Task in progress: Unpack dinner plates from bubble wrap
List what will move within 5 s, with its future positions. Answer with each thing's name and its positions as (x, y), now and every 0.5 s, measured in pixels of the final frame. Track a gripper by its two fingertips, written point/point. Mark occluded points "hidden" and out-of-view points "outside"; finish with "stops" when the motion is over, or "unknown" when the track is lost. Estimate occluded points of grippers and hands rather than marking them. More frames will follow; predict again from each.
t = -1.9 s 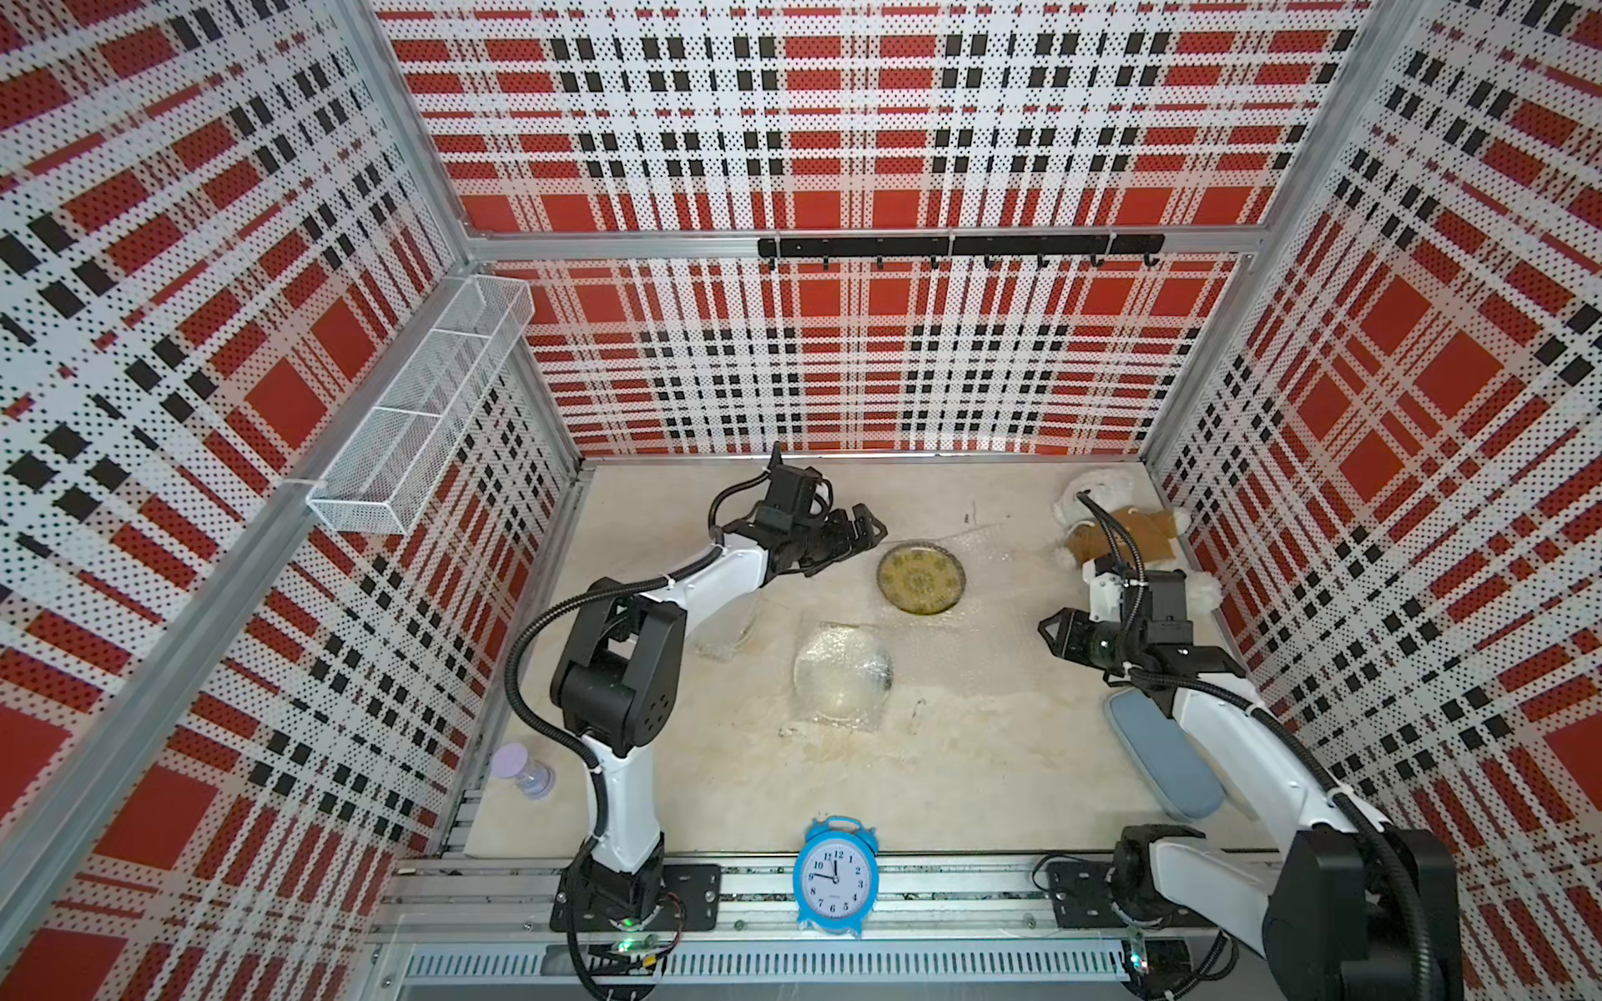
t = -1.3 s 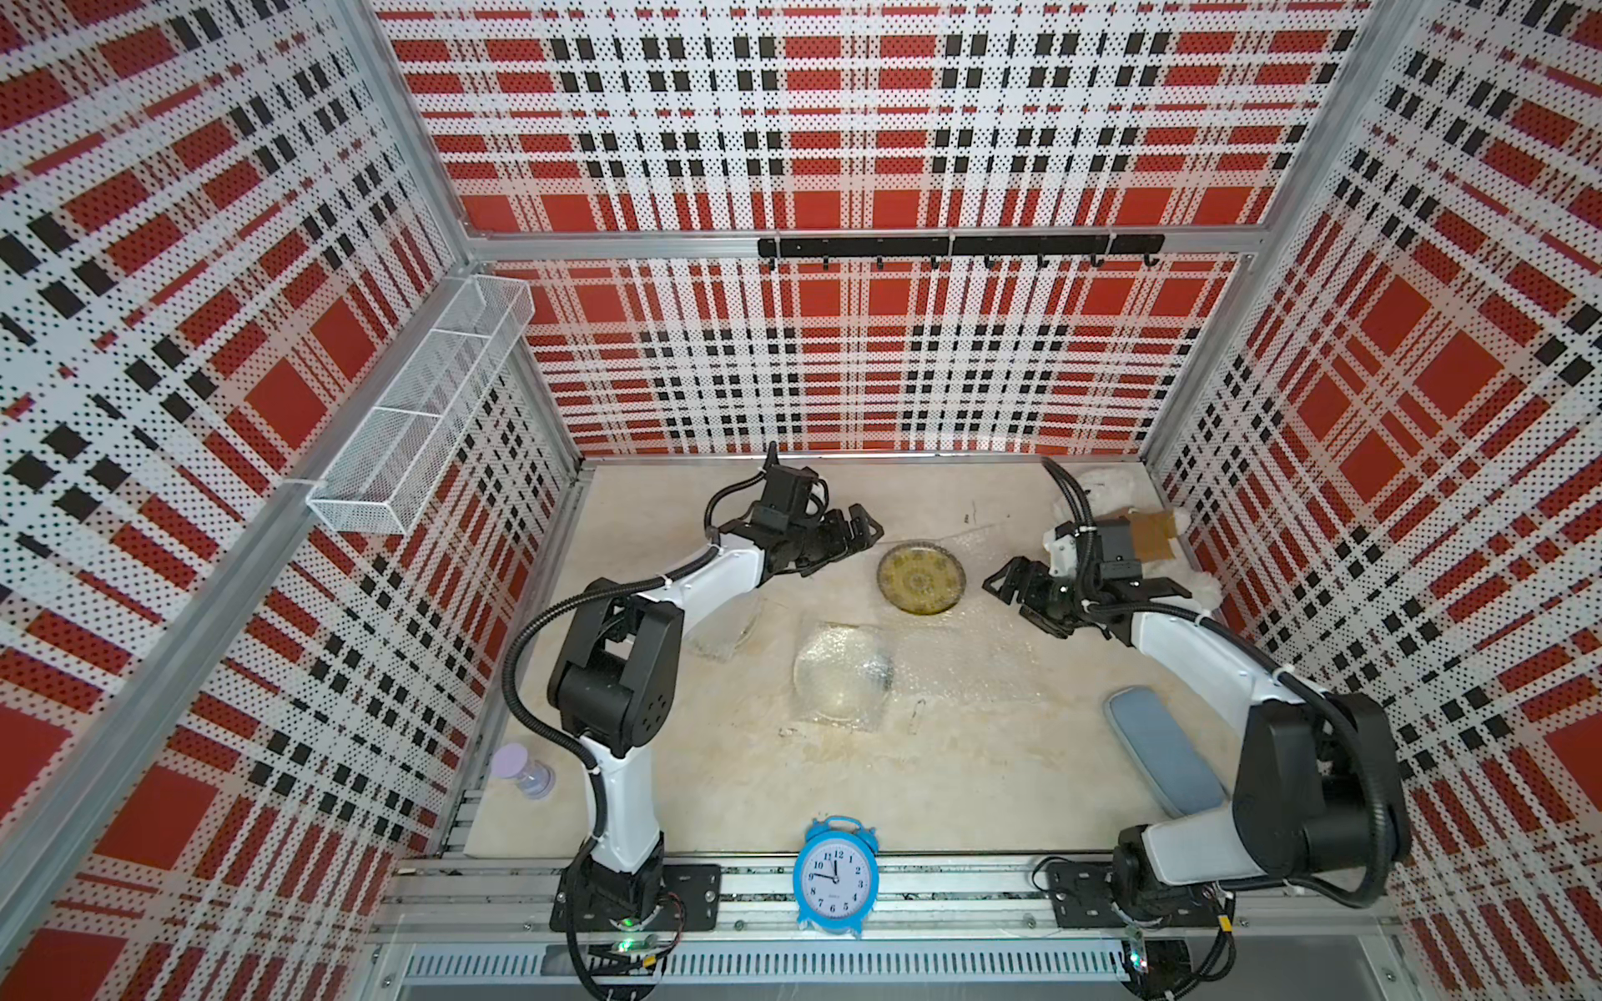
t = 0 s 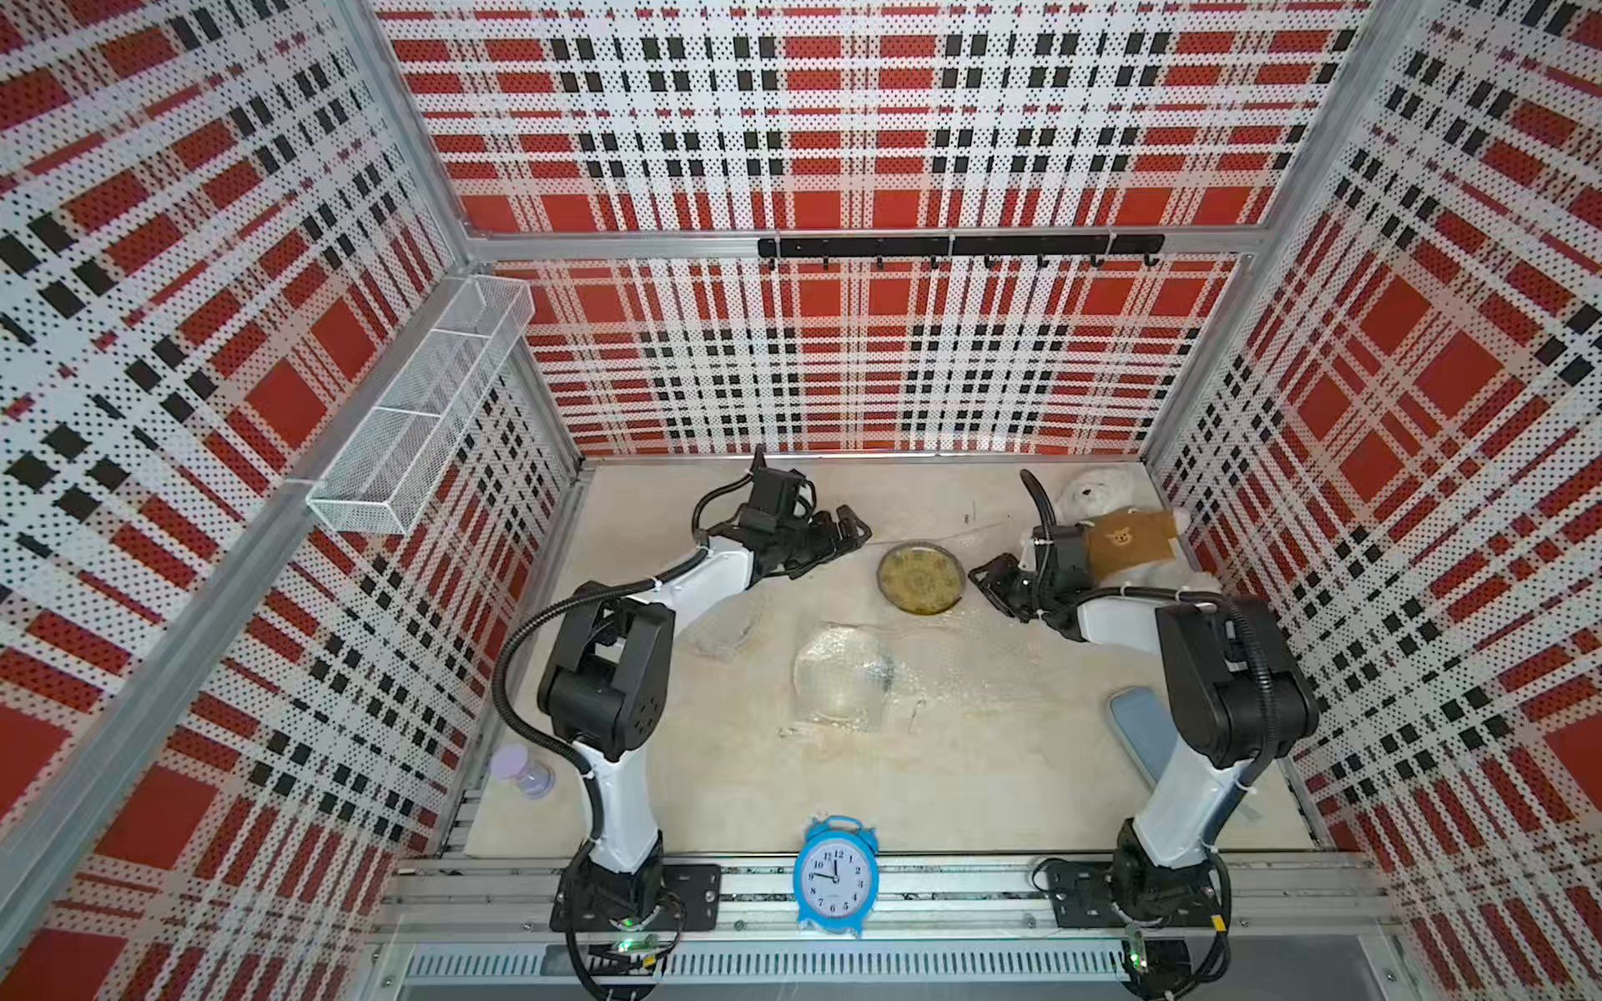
robot's right gripper: (968, 574)/(980, 585) (972, 567)/(972, 568) (965, 505)/(965, 506) (955, 496)/(959, 499) (950, 479)/(967, 492) (955, 475)/(977, 488) (964, 448)/(999, 466) (966, 555)/(990, 568) (951, 578)/(968, 589) stops

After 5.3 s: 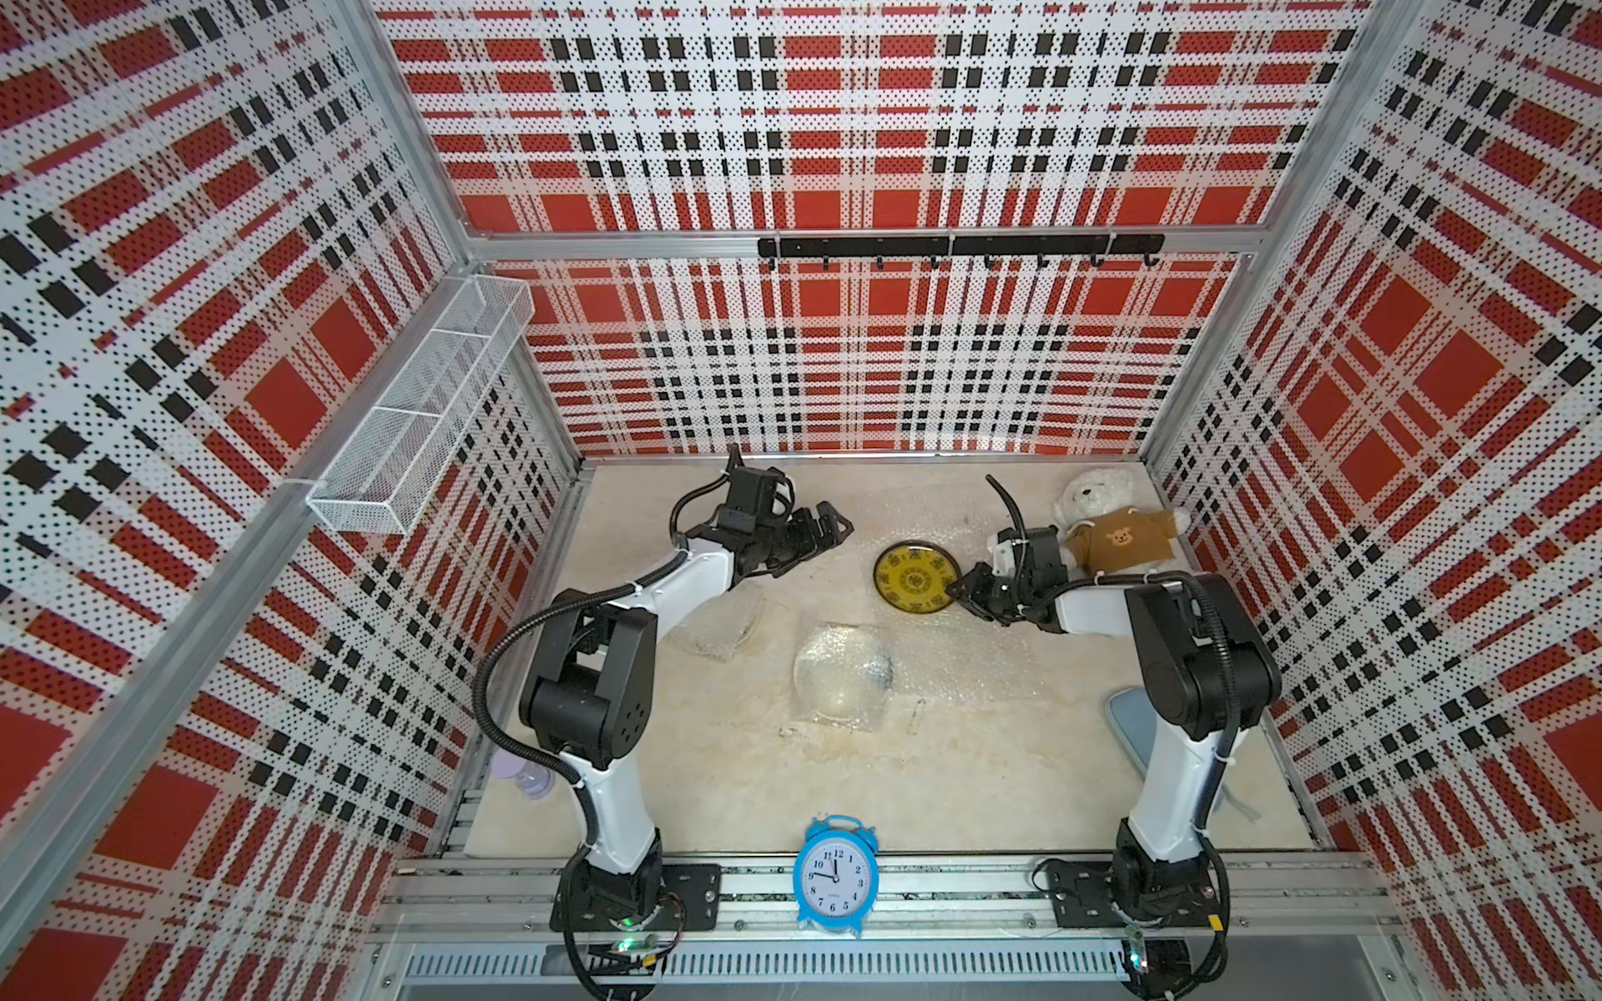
yellow patterned plate: (916, 578) (914, 578) (958, 593) (1002, 608) (1039, 615) (1050, 614) (1043, 607) stops
clear bubble wrap sheet: (961, 608) (961, 608) (961, 608) (961, 608) (961, 608) (961, 608) (961, 608) (961, 608) (961, 608) (951, 603) (926, 589)
robot's left gripper: (808, 551)/(851, 527) (808, 551)/(850, 528) (807, 555)/(849, 531) (807, 552)/(849, 528) (809, 552)/(849, 527) (810, 550)/(851, 526) (817, 553)/(860, 534) (832, 573)/(878, 557) (848, 587)/(893, 571) (868, 584)/(899, 571) (885, 577)/(888, 576)
robot's right gripper: (945, 589)/(952, 594) (950, 590)/(951, 591) (972, 573)/(973, 574) (1042, 627)/(1043, 628) (1068, 649)/(1068, 651) (1073, 646)/(1074, 649) (1056, 624)/(1066, 652) (1026, 591)/(1051, 620) (997, 585)/(1023, 610) stops

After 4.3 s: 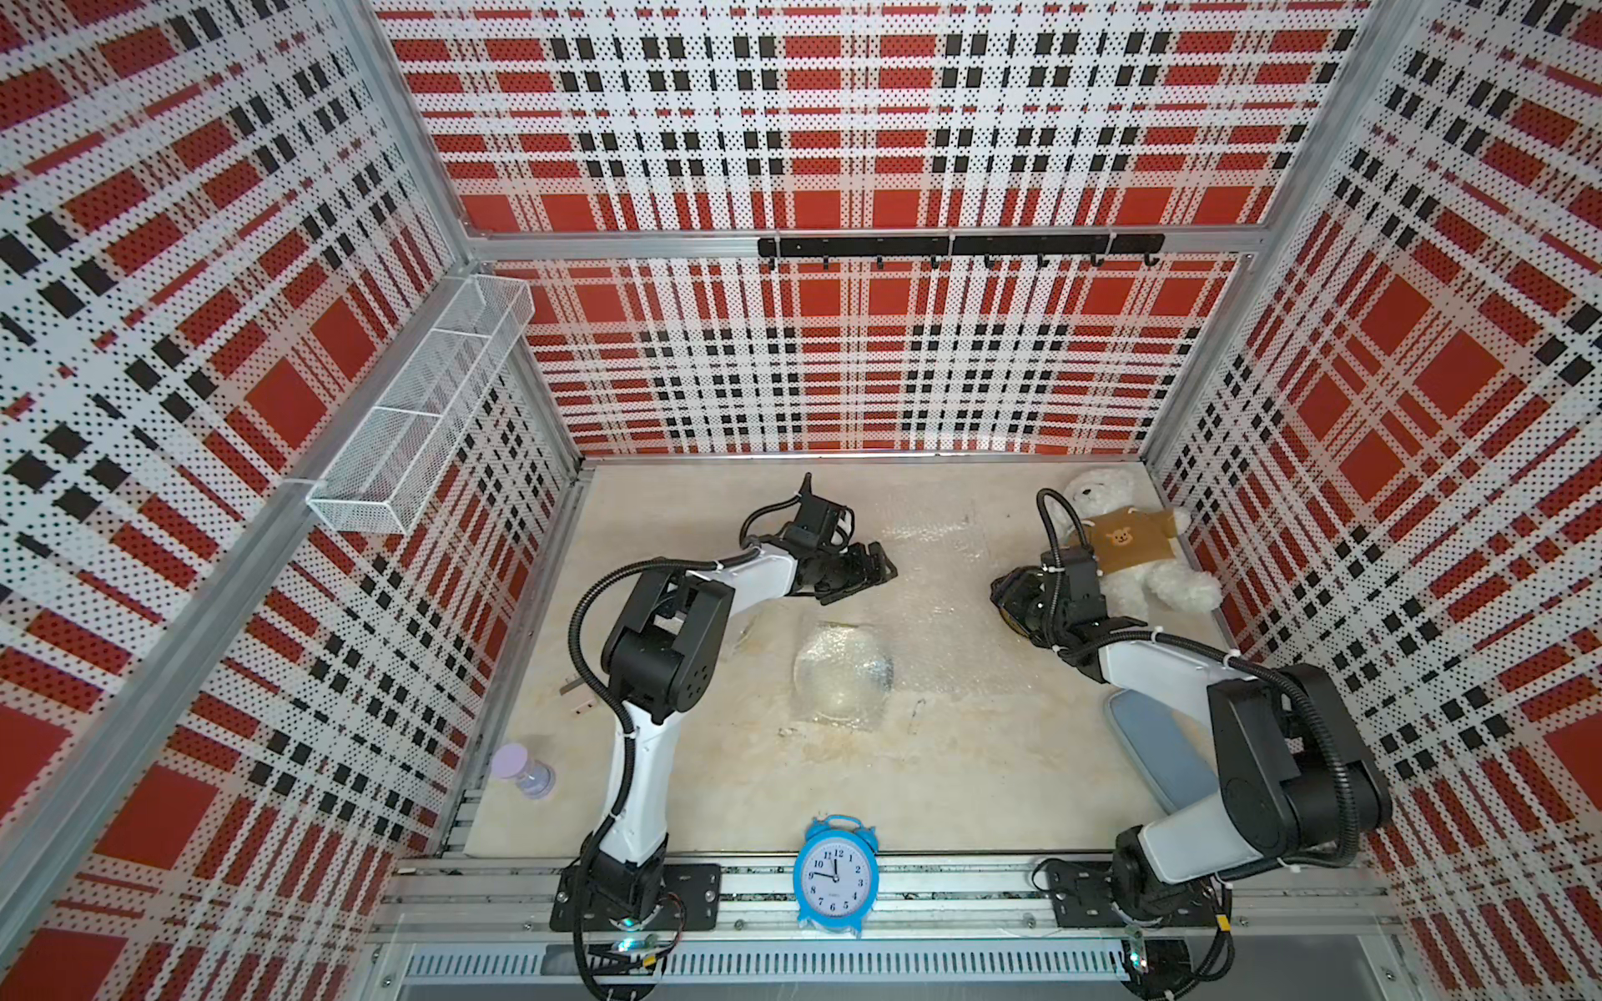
clear bubble wrap sheet: (961, 608) (936, 595) (911, 581) (886, 568) (816, 576) (779, 588) stops
robot's left gripper: (858, 589)/(898, 573) (881, 576)/(893, 570) (876, 565)/(878, 564) (833, 533)/(836, 532) (767, 558)/(770, 556) (714, 567)/(718, 563) (713, 569)/(718, 565) (714, 571)/(718, 567) (708, 564)/(714, 560) (695, 555)/(701, 551) (702, 550)/(706, 546)
robot's right gripper: (994, 583)/(1020, 608) (994, 585)/(1019, 610) (994, 589)/(1020, 614) (996, 591)/(1022, 615) (1011, 588)/(1044, 618) (1023, 614)/(1059, 651) (1027, 626)/(1062, 660) (1015, 608)/(1049, 640) (1017, 604)/(1057, 636) (983, 573)/(1023, 600) (971, 566)/(1009, 590)

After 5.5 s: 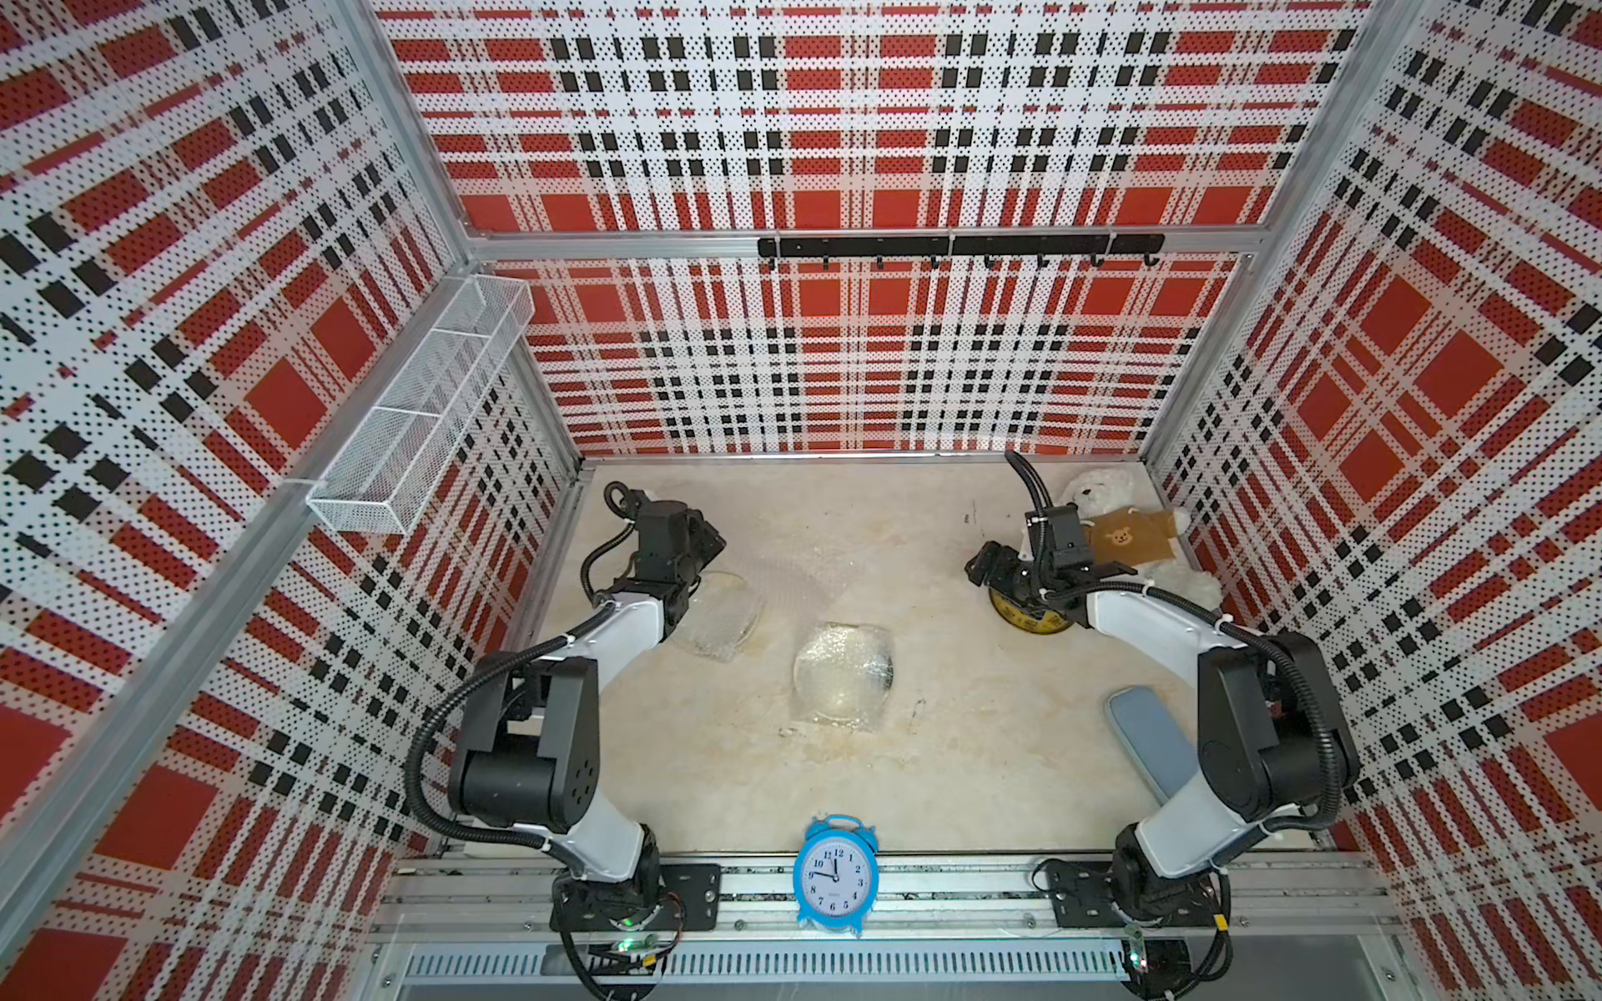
robot's left gripper: (702, 533)/(706, 528) (705, 564)/(710, 559) (709, 561)/(719, 546) (699, 575)/(733, 532) (676, 579)/(716, 539) (667, 585)/(705, 546) stops
robot's right gripper: (966, 567)/(1004, 590) (960, 569)/(998, 590) (937, 551)/(975, 569) (849, 533)/(883, 541) (823, 540)/(857, 547) (819, 525)/(854, 531) (826, 500)/(862, 503) (819, 514)/(855, 523) (808, 553)/(845, 563) (813, 536)/(851, 544) (833, 506)/(871, 513)

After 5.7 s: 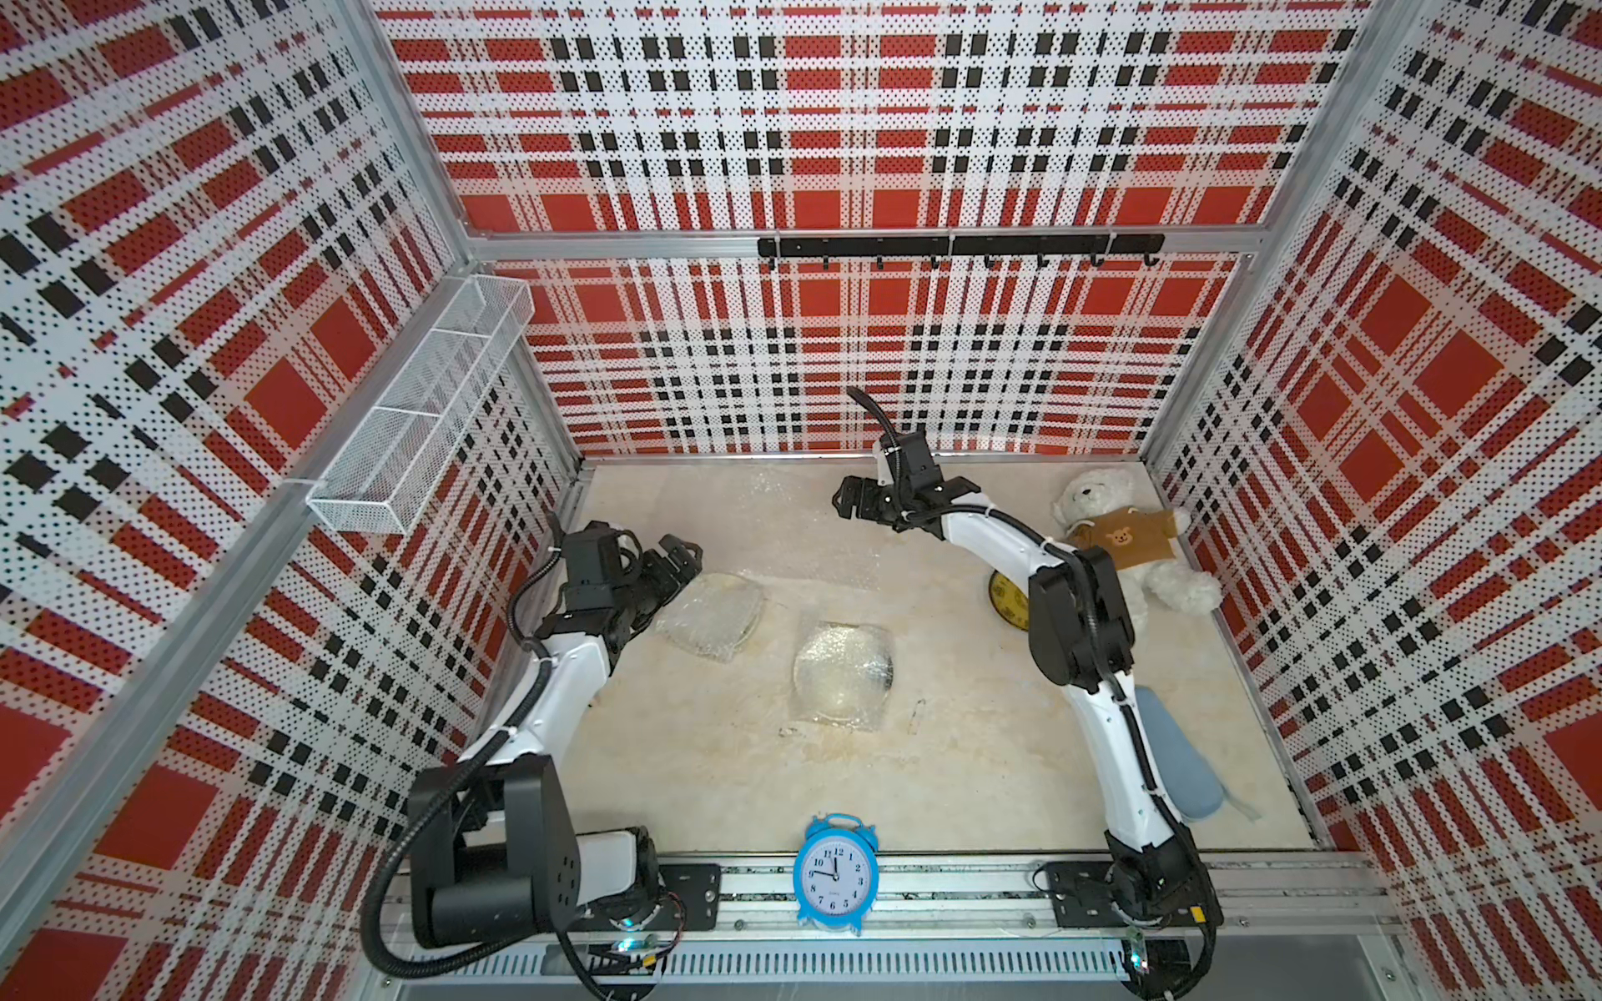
robot's left gripper: (663, 590)/(701, 550) (741, 618)/(791, 597) (793, 653)/(843, 638) (805, 649)/(851, 631) (813, 648)/(857, 628) (825, 639)/(866, 614) (782, 592)/(822, 565) (721, 628)/(760, 593) (726, 638)/(764, 602) (764, 647)/(806, 619) (778, 666)/(824, 641)
robot's right gripper: (832, 499)/(875, 507) (870, 563)/(912, 567) (879, 658)/(925, 658) (866, 666)/(910, 673) (855, 650)/(896, 661) (901, 625)/(944, 639) (870, 651)/(922, 647) (816, 701)/(873, 685) (845, 704)/(893, 693) (872, 673)/(915, 661) (873, 679)/(903, 665)

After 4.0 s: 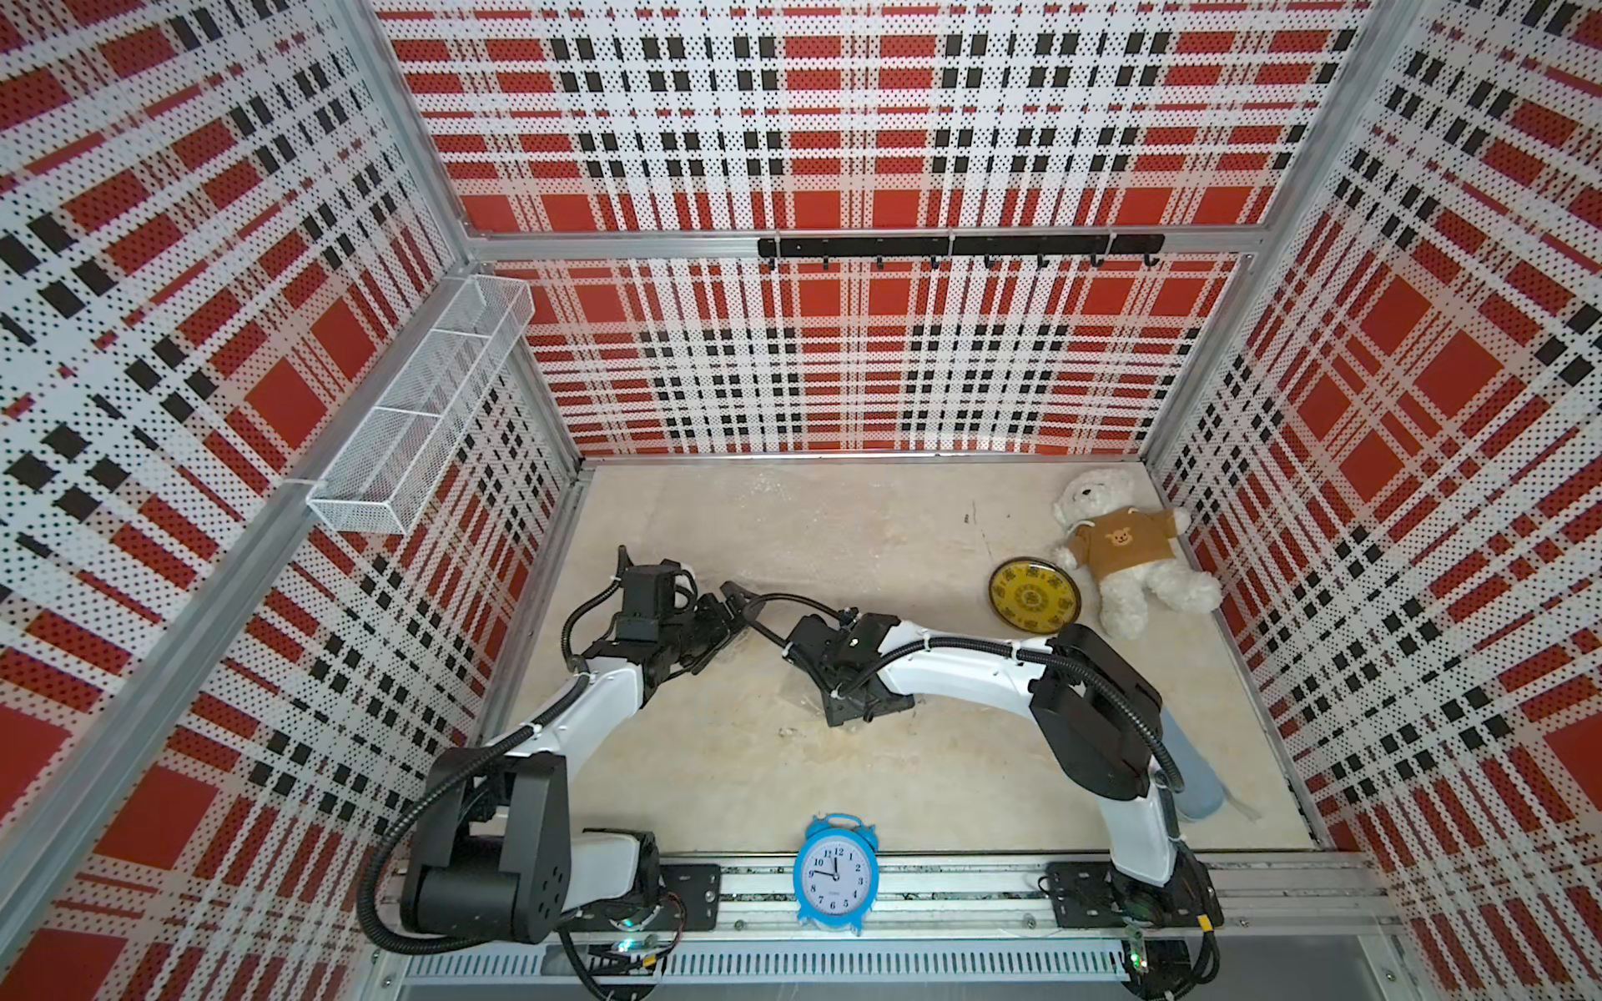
robot's left gripper: (726, 638)/(764, 602) (764, 647)/(806, 619) (778, 666)/(824, 641) (779, 655)/(827, 634) (785, 649)/(835, 632) (794, 637)/(844, 624) (773, 661)/(825, 648) (770, 688)/(820, 678) (788, 668)/(828, 661) (799, 669)/(834, 662) (812, 666)/(829, 662)
robot's right gripper: (845, 704)/(893, 693) (872, 673)/(915, 661) (873, 679)/(903, 665) (869, 667)/(883, 661) (872, 667)/(873, 667) stops

